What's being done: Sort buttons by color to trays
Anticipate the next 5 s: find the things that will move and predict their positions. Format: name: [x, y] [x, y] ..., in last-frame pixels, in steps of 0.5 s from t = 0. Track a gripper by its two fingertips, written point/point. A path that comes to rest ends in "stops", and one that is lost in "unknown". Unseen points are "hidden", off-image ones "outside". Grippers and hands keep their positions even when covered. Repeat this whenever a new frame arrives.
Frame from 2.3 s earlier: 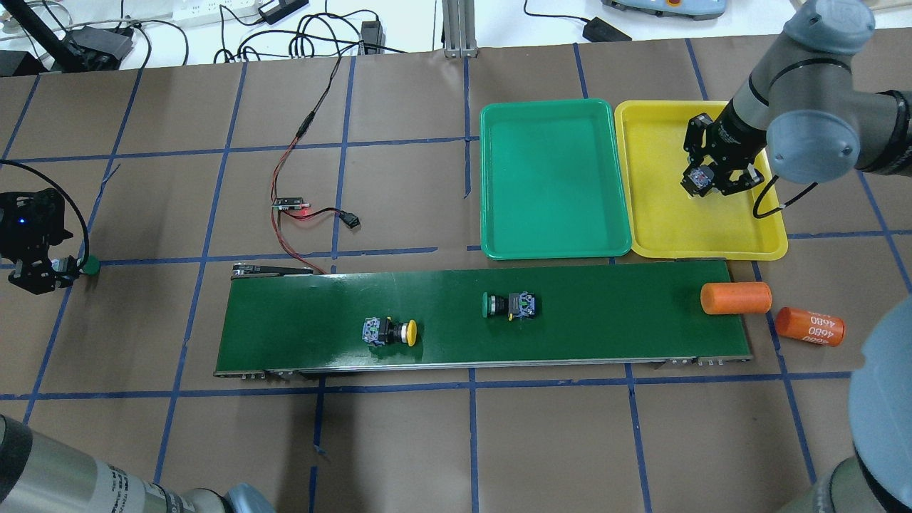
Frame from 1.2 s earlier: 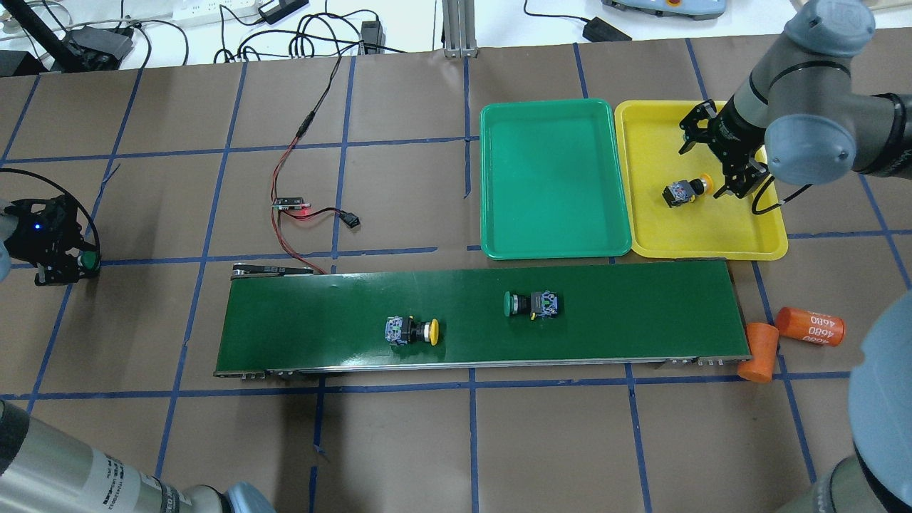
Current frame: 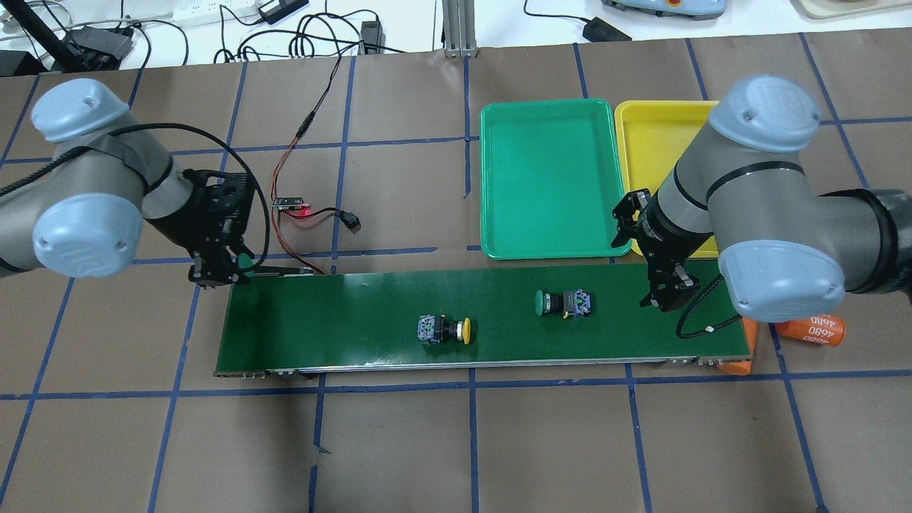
yellow push button: [445, 329] [457, 328] [469, 328] [479, 328] [494, 326] [507, 326] [520, 326] [532, 325] [545, 325] [557, 325] [571, 325]
green push button: [563, 304] [575, 303] [587, 302] [598, 302] [604, 294] [606, 237] [593, 177] [581, 181] [571, 184] stops
green push button: [228, 264] [282, 286] [336, 309] [348, 309] [362, 309] [374, 309] [386, 308] [398, 308] [410, 308] [423, 306] [435, 306]
robot's left gripper: [256, 260]/[251, 282] [325, 282]/[323, 307] [328, 245]/[330, 293] [294, 191]/[308, 242] [241, 156]/[278, 206] [223, 129]/[280, 164] [207, 138]/[274, 156] [167, 146]/[241, 151] [157, 163]/[237, 152] [161, 176]/[240, 165] [161, 169]/[240, 158]
robot's right gripper: [619, 247]/[644, 301] [607, 257]/[629, 309] [603, 258]/[624, 308] [603, 264]/[625, 313] [607, 281]/[618, 305] [610, 227]/[619, 250] [596, 161]/[603, 181] [584, 157]/[594, 182] [593, 170]/[613, 218] [600, 251]/[618, 303] [577, 271]/[596, 322]

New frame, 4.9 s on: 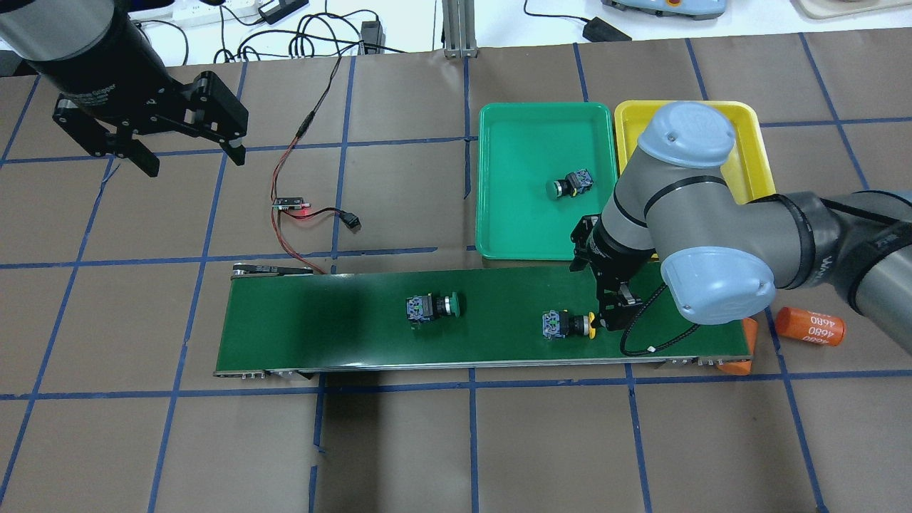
yellow push button: [569, 325] [581, 324] [591, 321] [605, 292] [652, 226] [689, 190] [696, 206] [701, 217] hidden hidden hidden
green push button: [433, 306] [445, 306] [457, 306] [470, 305] [483, 305] [495, 305] [508, 304] [521, 304] [533, 304] [545, 302] [556, 302]
robot's right gripper: [579, 271]/[598, 322] [575, 282]/[594, 333] [578, 302]/[596, 347] [589, 287]/[599, 310] [639, 193]/[651, 214] [685, 178]/[699, 197] [689, 169]/[719, 208] [638, 185]/[666, 231] [597, 228]/[619, 282] [574, 248]/[592, 302] [563, 267]/[582, 319]

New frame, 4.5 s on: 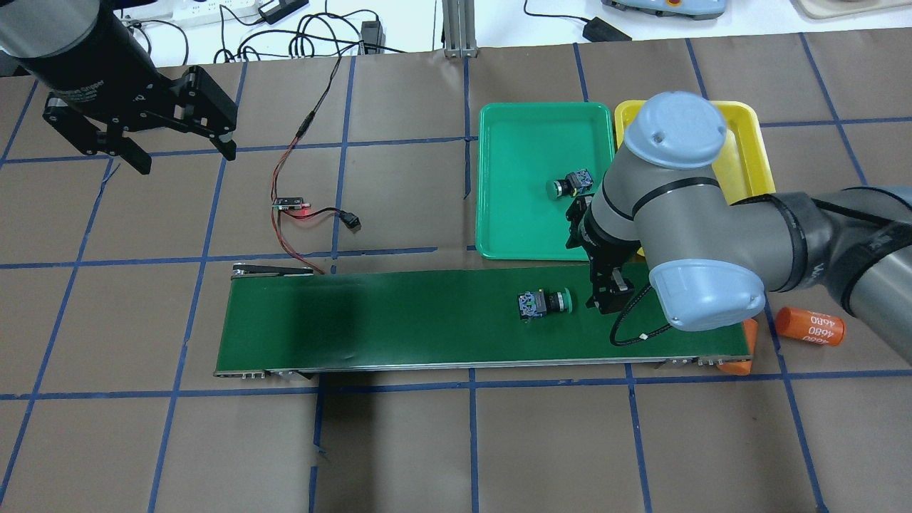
green push button: [544, 302] [555, 302] [566, 302] [577, 296] [584, 250] [587, 205] [590, 178] [592, 170] stops
robot's right gripper: [575, 248]/[593, 301] [563, 266]/[582, 319] [564, 286]/[583, 337] [567, 293]/[581, 326] [574, 246]/[583, 267] [580, 171]/[589, 190] [578, 160]/[588, 180] [586, 138]/[606, 180] [607, 137]/[634, 182] [632, 166]/[678, 212] [642, 212]/[715, 246]

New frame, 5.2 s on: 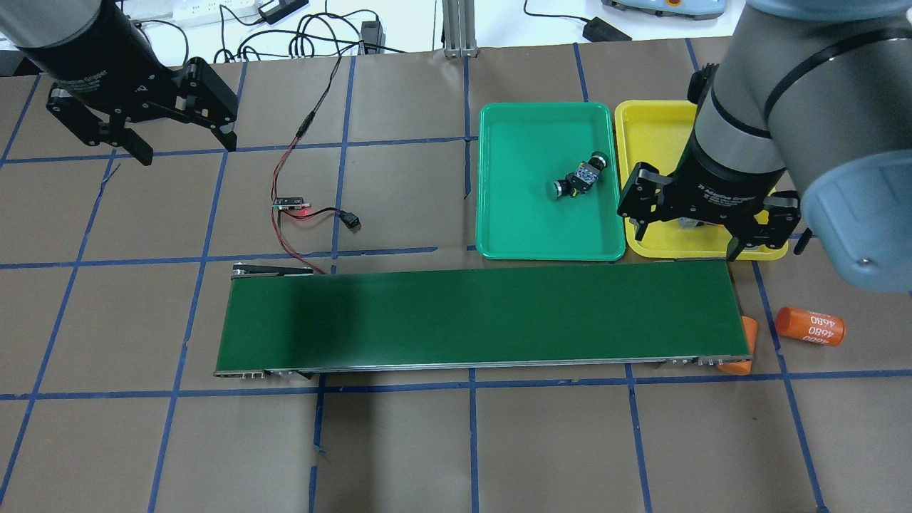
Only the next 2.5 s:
robot's right gripper: [643, 232]/[725, 252] [638, 236]/[720, 245] [641, 221]/[723, 231] stops

